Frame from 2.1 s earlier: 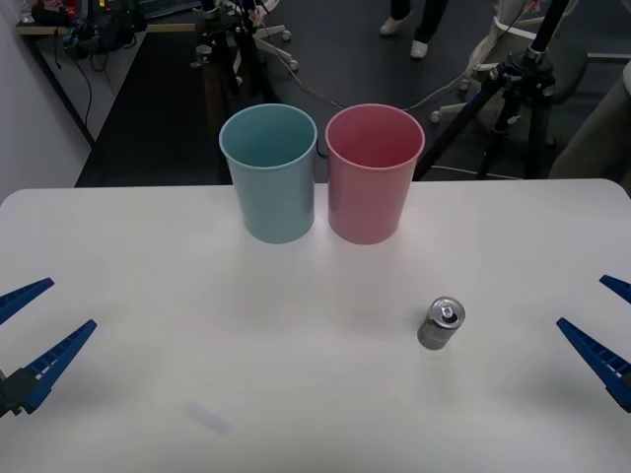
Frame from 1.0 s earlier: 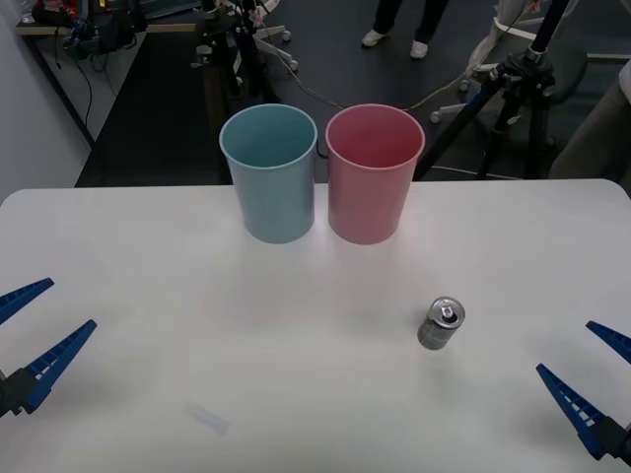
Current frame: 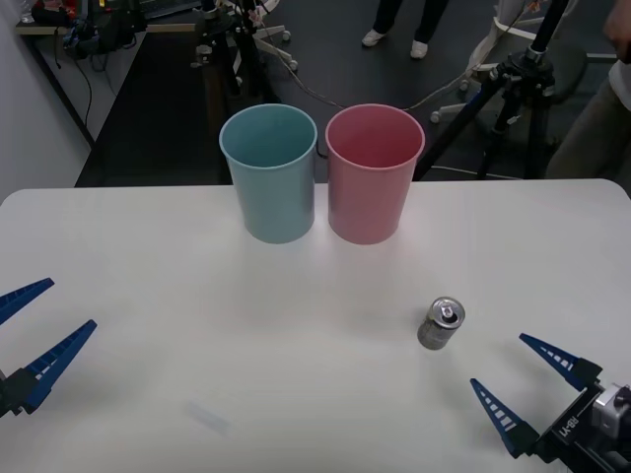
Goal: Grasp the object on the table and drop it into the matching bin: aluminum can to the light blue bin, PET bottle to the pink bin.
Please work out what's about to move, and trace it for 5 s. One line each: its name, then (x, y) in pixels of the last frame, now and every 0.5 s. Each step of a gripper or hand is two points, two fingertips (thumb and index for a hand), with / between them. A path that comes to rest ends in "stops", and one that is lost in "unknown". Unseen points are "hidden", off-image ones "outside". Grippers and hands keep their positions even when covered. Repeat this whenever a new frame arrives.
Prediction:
silver aluminum can: (441, 323) (441, 323) (441, 323) (441, 323) (441, 323) (438, 322) (433, 319) (432, 307) (423, 277) (400, 233) (362, 173)
hand on the left: (628, 42)/(622, 56) (621, 37)/(613, 51) (612, 33)/(604, 48) (609, 30)/(601, 46) (606, 27)/(598, 43) (605, 25)/(596, 40) (606, 21)/(596, 37) (607, 13)/(598, 27) (608, 5)/(601, 16) outside outside
hand on the right: outside outside (628, 52)/(629, 63) (625, 49)/(627, 61) (622, 46)/(624, 59) (620, 44)/(623, 58) (621, 42)/(624, 55) (624, 36)/(627, 49) (625, 30)/(628, 42) outside outside
robot's right gripper: (478, 381)/(522, 341) (449, 355)/(494, 319) (424, 350)/(468, 314) (411, 337)/(455, 304) (402, 329)/(446, 297) (407, 322)/(435, 302) (420, 313)/(423, 310) (416, 299)/(420, 296) (408, 271)/(412, 269) (383, 216)/(388, 213) (358, 155)/(363, 152)

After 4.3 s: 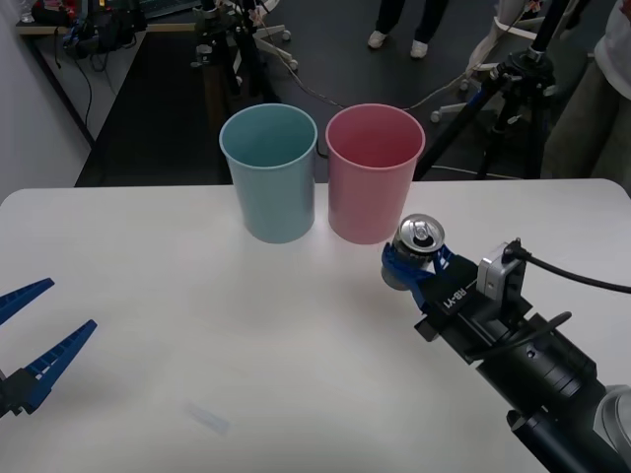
silver aluminum can: (412, 252) (375, 193) (337, 134) (303, 90) (280, 73) (270, 75) (267, 75) hidden hidden hidden hidden
robot's right gripper: (394, 238)/(398, 235) (368, 175)/(373, 172) (323, 113)/(328, 111) (286, 77)/(291, 75) (267, 61)/(271, 59) (260, 66)/(264, 65) (246, 68)/(272, 62) (228, 72)/(288, 57) (235, 74)/(296, 57) (267, 131)/(327, 101) (349, 188)/(400, 151)

